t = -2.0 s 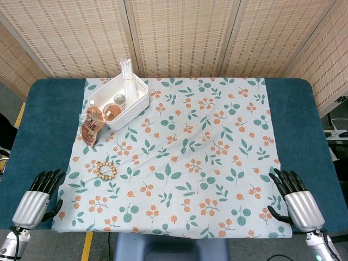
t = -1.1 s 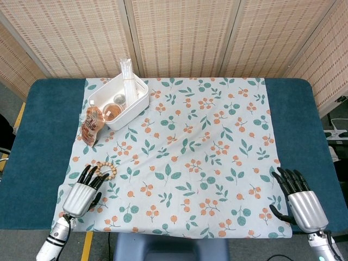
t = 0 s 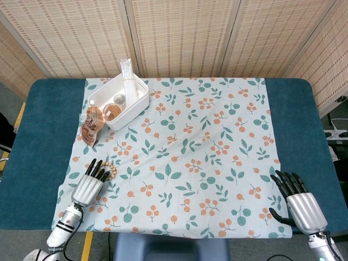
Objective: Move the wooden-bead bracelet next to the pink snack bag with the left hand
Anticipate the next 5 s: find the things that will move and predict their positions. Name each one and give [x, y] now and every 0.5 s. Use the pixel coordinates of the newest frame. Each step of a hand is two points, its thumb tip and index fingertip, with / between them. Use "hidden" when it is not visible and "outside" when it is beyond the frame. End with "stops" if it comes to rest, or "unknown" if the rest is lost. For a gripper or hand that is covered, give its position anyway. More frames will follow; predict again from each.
wooden-bead bracelet: [106, 171] [106, 171] [105, 171] [100, 173] [97, 173] [92, 163] [84, 138] [73, 137] [68, 137] [69, 139] [71, 139]
left robot hand: [102, 184]/[110, 172] [102, 182]/[107, 173] [102, 180]/[106, 172] [101, 178]/[103, 172] [99, 176]/[102, 169] [96, 165]/[95, 160] [90, 141]/[82, 135] [82, 137]/[74, 133] [80, 137]/[70, 133] [81, 139]/[71, 136] [82, 139]/[74, 137]

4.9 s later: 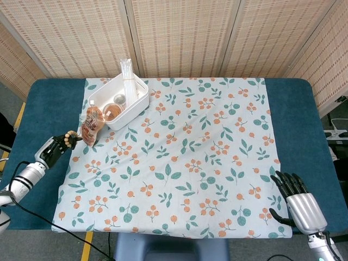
wooden-bead bracelet: [71, 139] [72, 139] [72, 139] [72, 140] [74, 140] [74, 141] [73, 142] [73, 141] [74, 141] [78, 145] [81, 148]
left robot hand: [82, 139]/[74, 137] [83, 140]/[75, 139] [84, 140]/[75, 142] [85, 139]/[79, 146] [86, 139]/[85, 146] [86, 140]/[86, 147] [86, 140]/[84, 149] [87, 140]/[84, 149] [88, 140]/[85, 149] [85, 147]/[91, 148] [84, 155]/[97, 147]

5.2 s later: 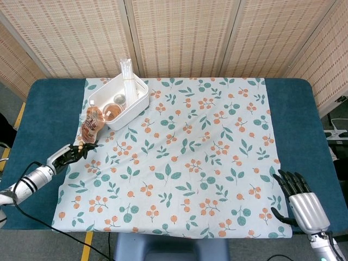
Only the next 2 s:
wooden-bead bracelet: [81, 148] [84, 150] [100, 153] stops
left robot hand: [85, 158]/[98, 146] [86, 155]/[98, 142] [90, 160]/[99, 145] [95, 171]/[101, 152] [75, 184]/[79, 157]

